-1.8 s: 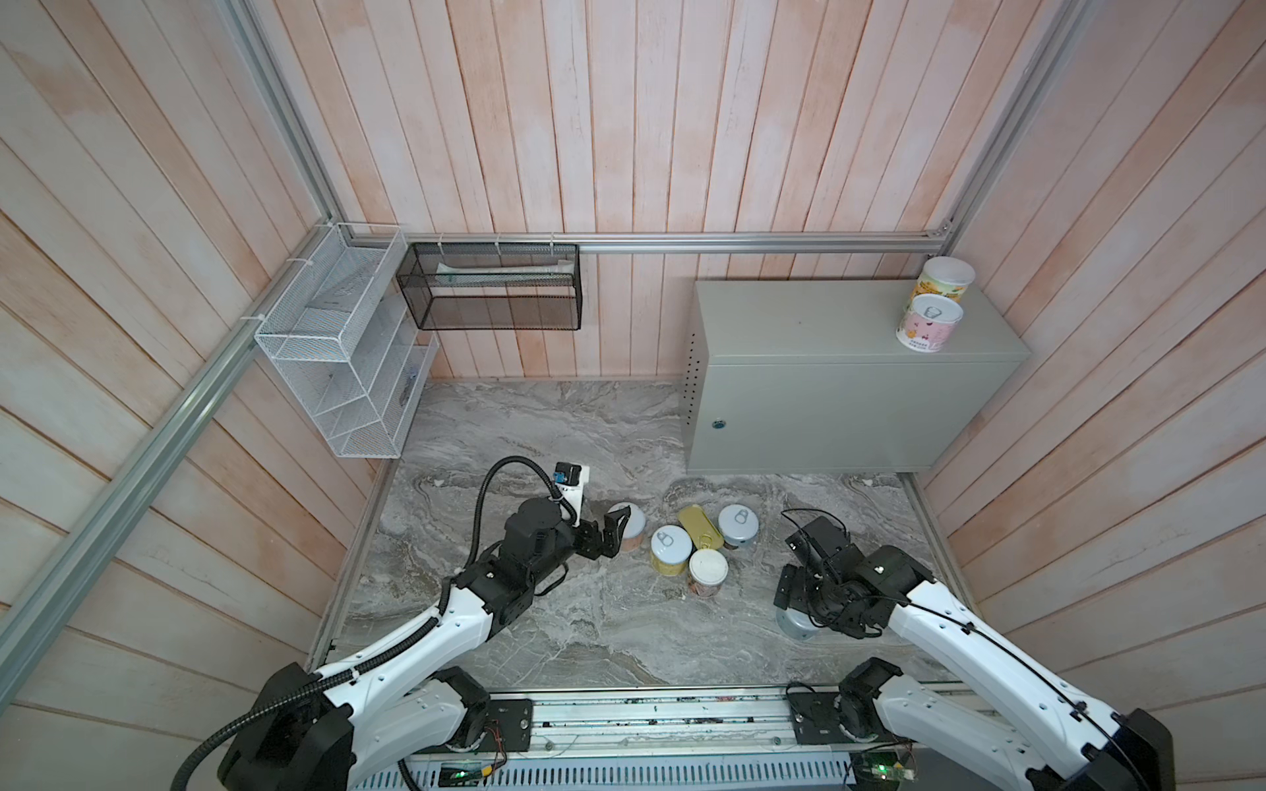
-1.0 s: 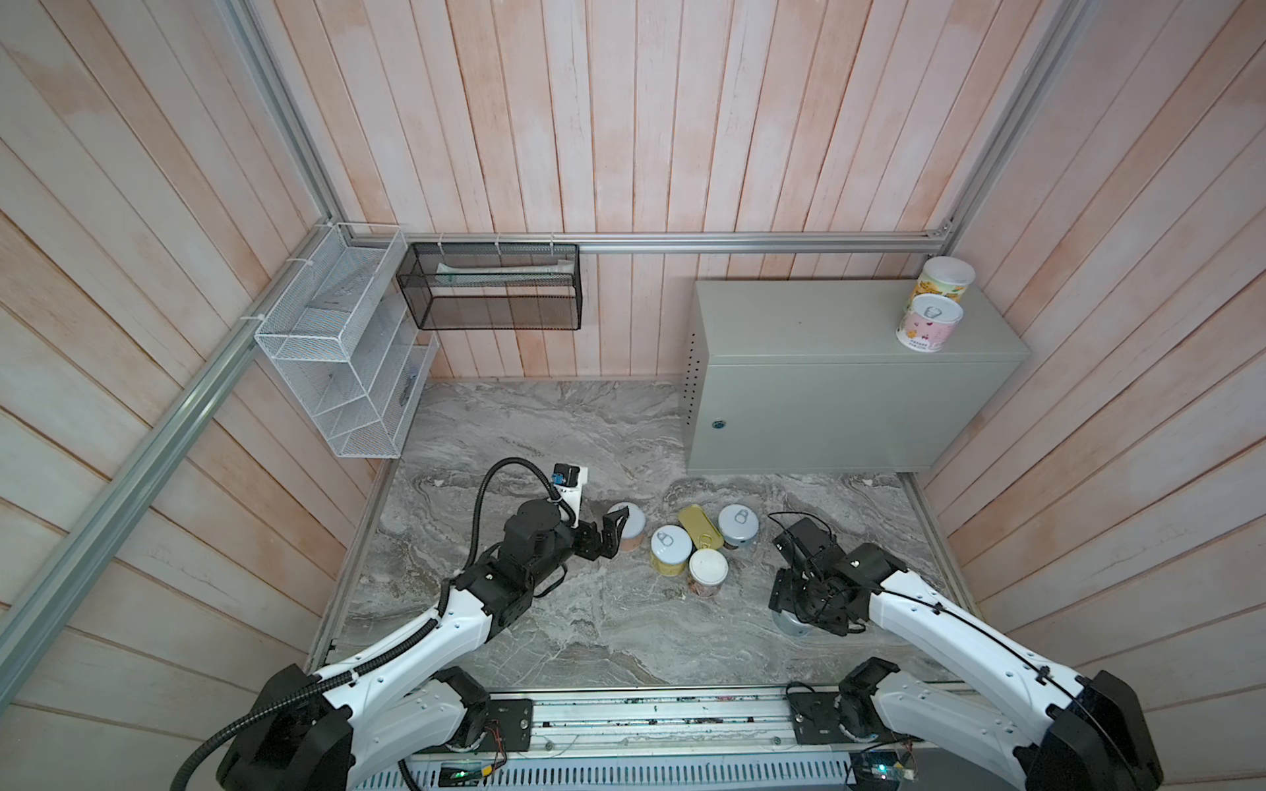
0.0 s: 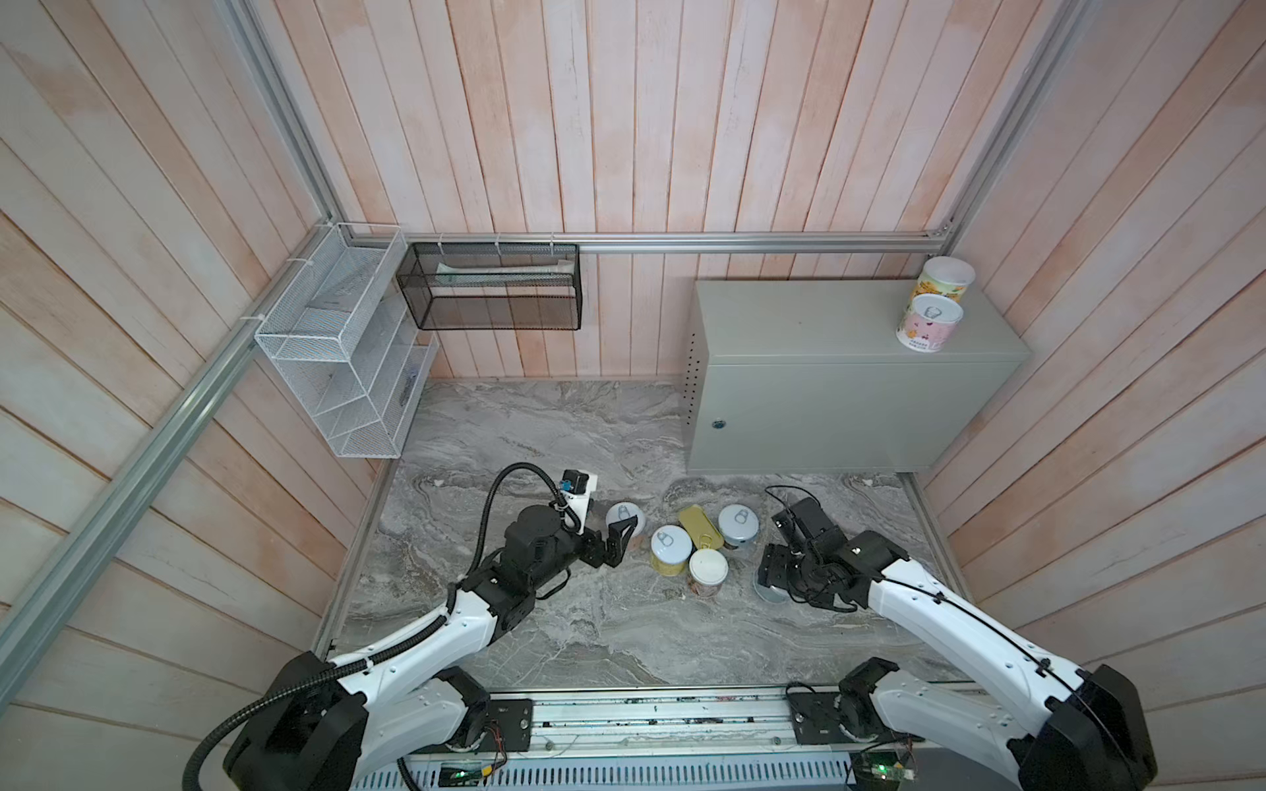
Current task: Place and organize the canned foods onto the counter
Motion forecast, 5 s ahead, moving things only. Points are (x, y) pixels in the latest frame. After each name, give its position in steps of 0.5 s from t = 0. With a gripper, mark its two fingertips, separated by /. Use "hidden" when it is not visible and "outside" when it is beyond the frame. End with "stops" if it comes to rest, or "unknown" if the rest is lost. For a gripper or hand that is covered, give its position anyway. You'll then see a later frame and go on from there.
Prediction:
light blue can: (777, 581) (764, 560) (750, 540) (736, 526) (722, 520) stops
robot's left gripper: (594, 502)/(636, 521) (606, 503)/(644, 527) (618, 509)/(652, 539) (640, 517)/(672, 552) (665, 509)/(693, 552) (690, 501)/(714, 548) (709, 505)/(727, 553) (716, 506)/(731, 551) (718, 512)/(732, 547) (719, 510)/(734, 543) (725, 509)/(740, 541)
robot's right gripper: (762, 571)/(802, 584) (751, 555)/(790, 563) (740, 536)/(778, 538) (727, 527)/(763, 526) (714, 517)/(748, 515) (708, 520)/(740, 518) (707, 524)/(738, 521) (706, 525)/(736, 522) (707, 526)/(737, 523) (708, 522)/(738, 520) (715, 519)/(746, 519)

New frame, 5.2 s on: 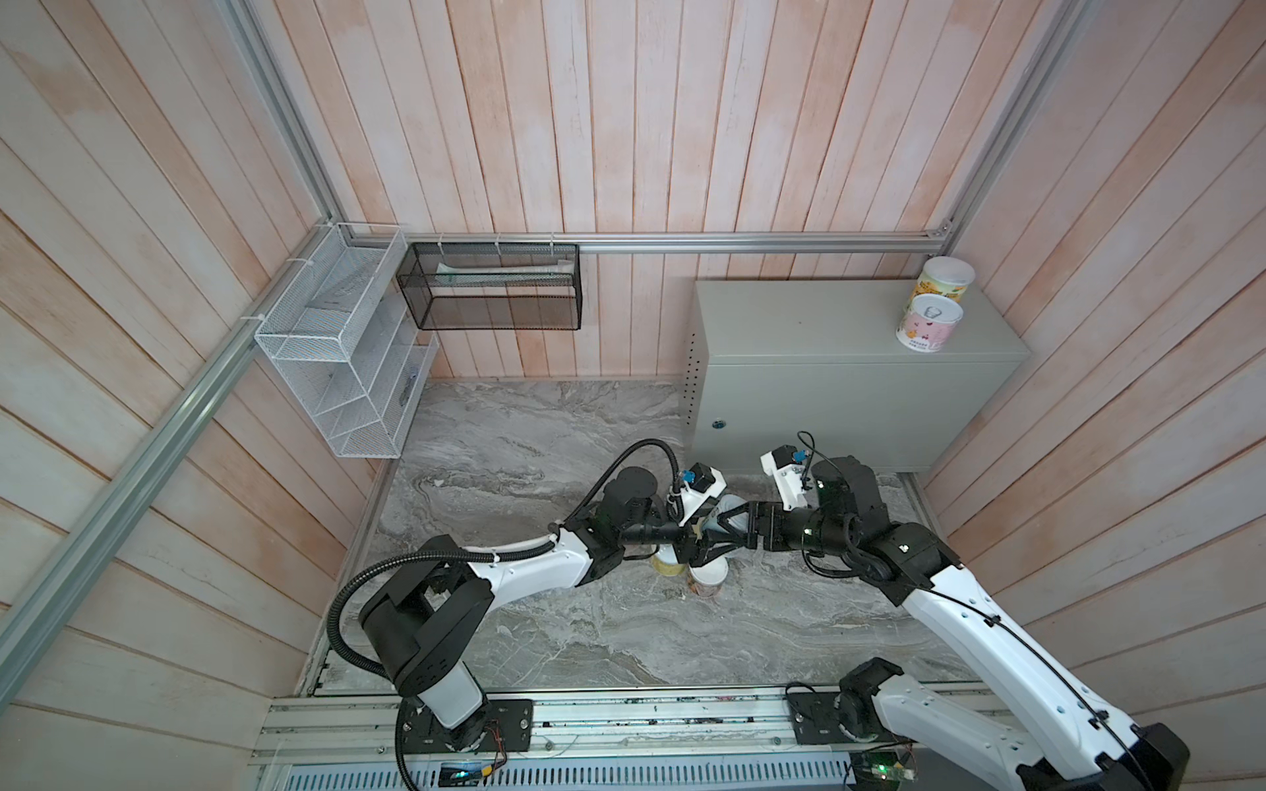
light blue can: (724, 518) (732, 510) (753, 452) (809, 386) (793, 331) (731, 297) (714, 300) (721, 310) stops
robot's left gripper: (727, 508)/(742, 540) (728, 497)/(746, 527) (748, 438)/(771, 467) (806, 354)/(833, 384) (791, 321)/(820, 343) (706, 279)/(736, 296) (707, 287)/(733, 306) (714, 300)/(737, 321) (715, 303)/(746, 332) (711, 307)/(743, 336) (706, 317)/(738, 346)
robot's right gripper: (720, 519)/(749, 519) (742, 517)/(767, 517) (771, 489)/(802, 492) (781, 500)/(813, 504) (782, 508)/(814, 512) (777, 513)/(811, 517) (766, 512)/(800, 517) (764, 512)/(798, 518) stops

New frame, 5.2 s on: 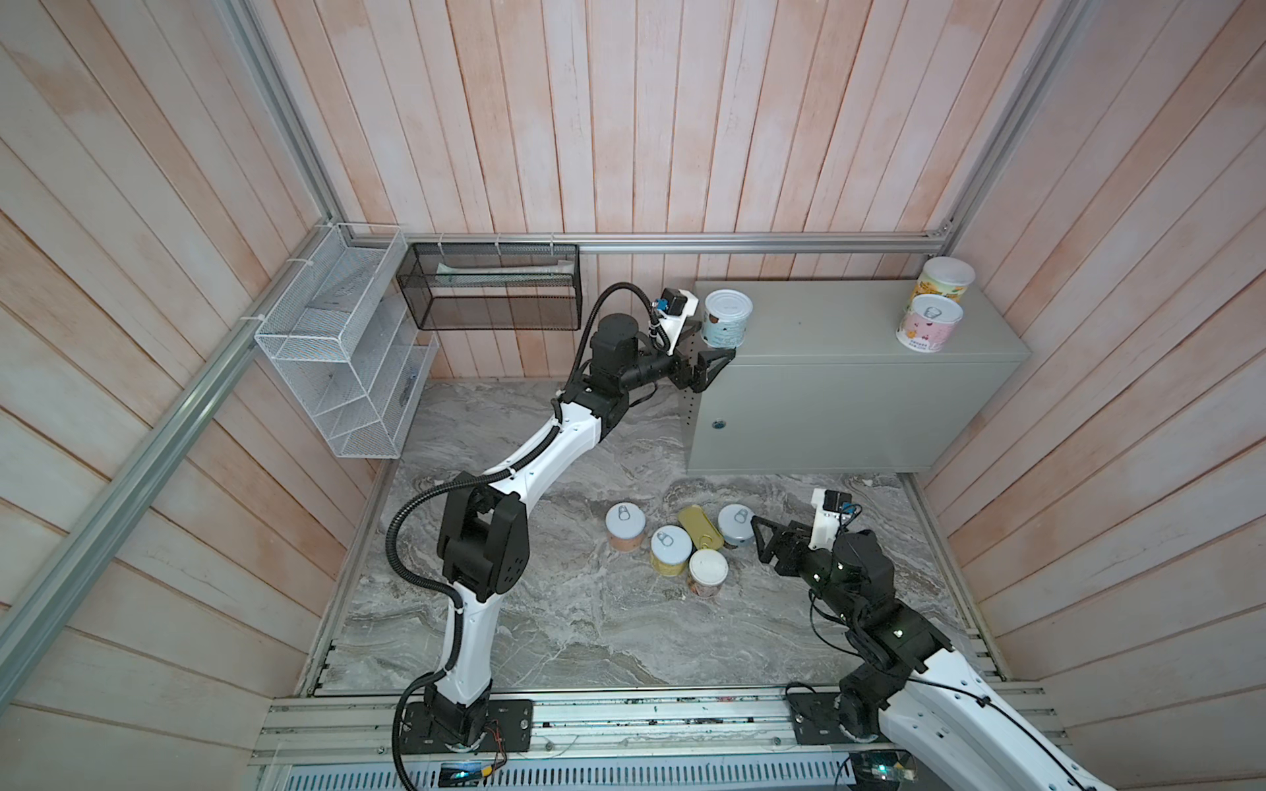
robot's left gripper: (702, 324)/(734, 352) (696, 328)/(718, 347) (705, 336)/(706, 337) (712, 309)/(712, 309) (712, 324)/(720, 332) (644, 347)/(689, 372) (597, 443)/(642, 458) (603, 499)/(647, 512) (602, 514)/(645, 528) stops

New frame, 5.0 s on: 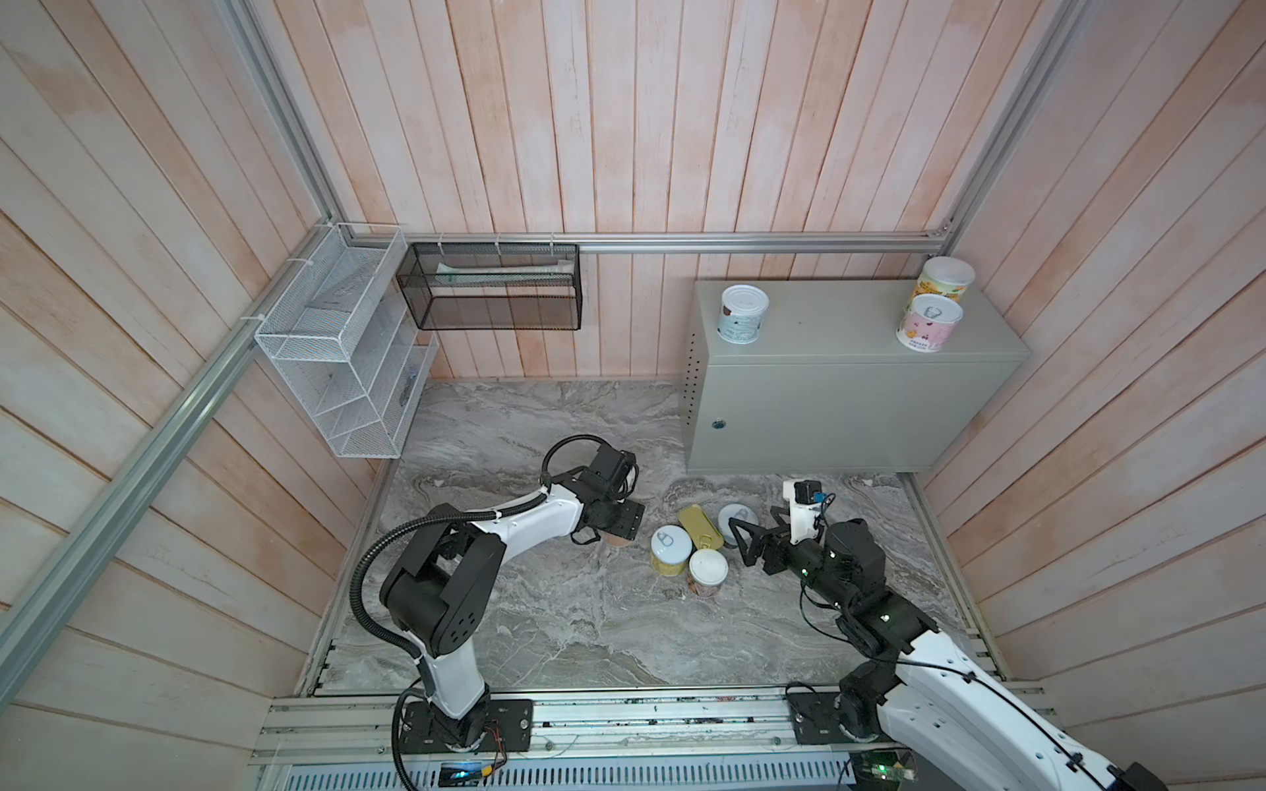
orange can: (617, 522) (611, 510) (617, 506) (628, 510) (636, 515) (640, 519) (641, 520) (644, 519) (646, 517) (662, 504) (750, 460)
robot's left gripper: (606, 512)/(637, 523) (599, 502)/(631, 509) (605, 495)/(638, 502) (617, 498)/(648, 504) (621, 503)/(652, 510) (625, 510)/(655, 516) (626, 510)/(655, 517) (626, 510)/(655, 517) (621, 504)/(658, 511) (609, 498)/(648, 505) (587, 495)/(628, 503)
robot's right gripper: (731, 520)/(770, 510) (697, 531)/(732, 505) (667, 545)/(695, 508) (642, 543)/(666, 503) (631, 539)/(654, 501) (625, 535)/(648, 497) (621, 535)/(641, 500) (617, 532)/(634, 500) (621, 529)/(640, 501) (633, 519)/(656, 494) (722, 463)/(757, 449)

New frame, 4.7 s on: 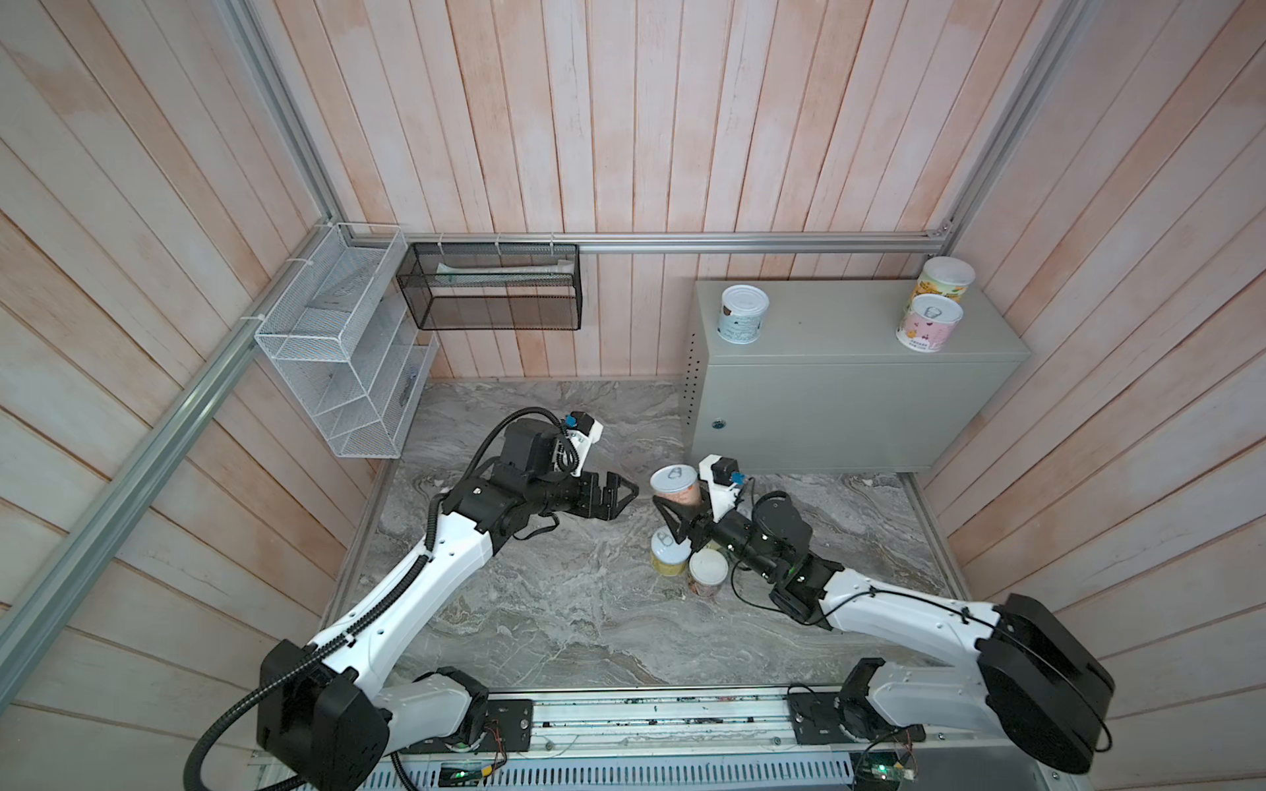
orange can: (677, 492) (799, 439) (880, 369) (882, 336) (884, 332) (888, 325) (892, 323) (899, 319) (904, 316) (898, 316) (889, 315)
pink can: (930, 322) (930, 322) (930, 322) (930, 322) (930, 322) (932, 322) (941, 322) (955, 322) (964, 322) stops
robot's right gripper: (655, 497)/(683, 476) (773, 435)/(814, 427) (854, 354)/(902, 357) (857, 326)/(905, 330) (864, 325)/(910, 331) (865, 315)/(911, 320) (869, 311)/(916, 315) (880, 304)/(927, 310) (887, 302)/(934, 309) (864, 302)/(919, 307) (855, 300)/(909, 304)

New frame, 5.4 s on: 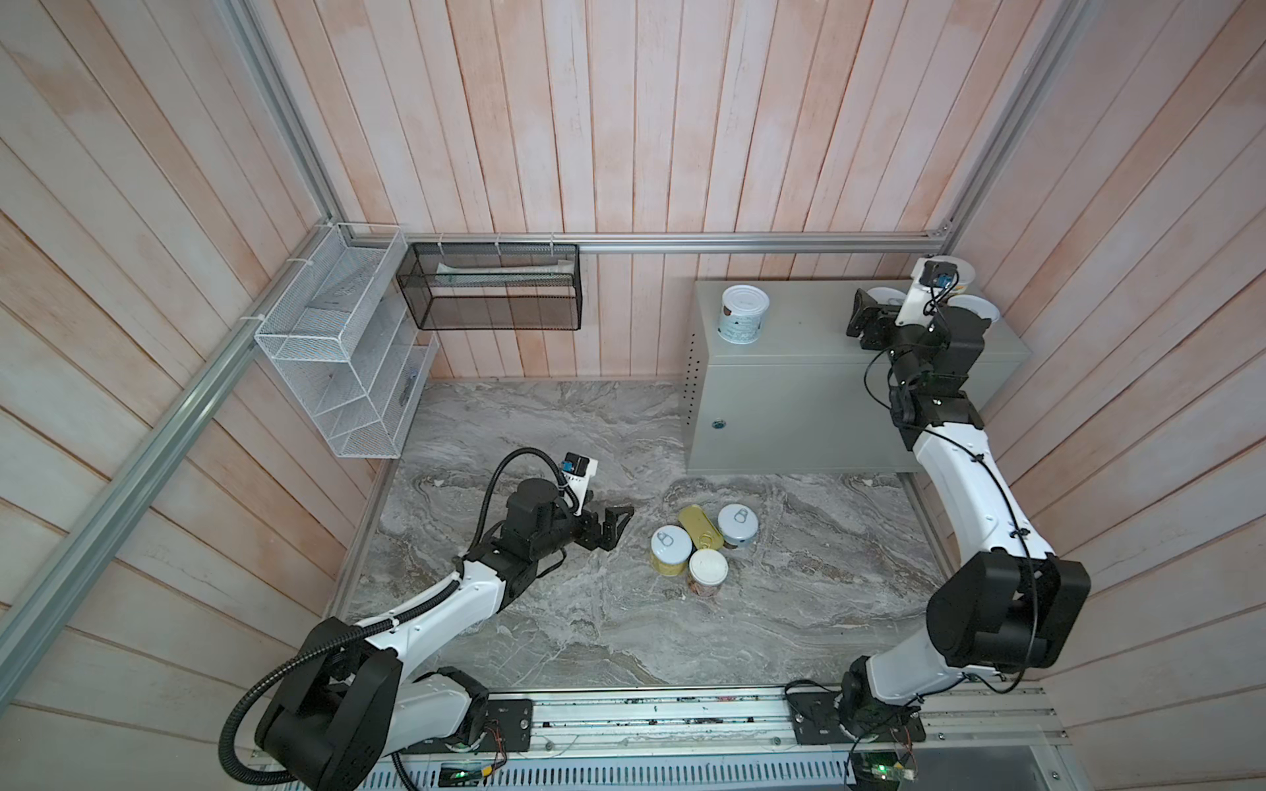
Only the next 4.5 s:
robot's left gripper: (594, 494)/(632, 511) (594, 495)/(633, 512) (594, 495)/(632, 512) (588, 468)/(630, 482) (595, 482)/(637, 491) (600, 490)/(644, 502) (613, 506)/(656, 520) (605, 476)/(649, 487) (590, 474)/(635, 483) (585, 475)/(630, 483)
robot's right gripper: (857, 292)/(912, 295) (854, 284)/(911, 286) (833, 288)/(892, 287) (829, 385)/(889, 374) (784, 477)/(827, 468) (772, 484)/(810, 477) (743, 495)/(781, 488) (743, 340)/(794, 334) (739, 294)/(790, 286) (723, 298)/(771, 286)

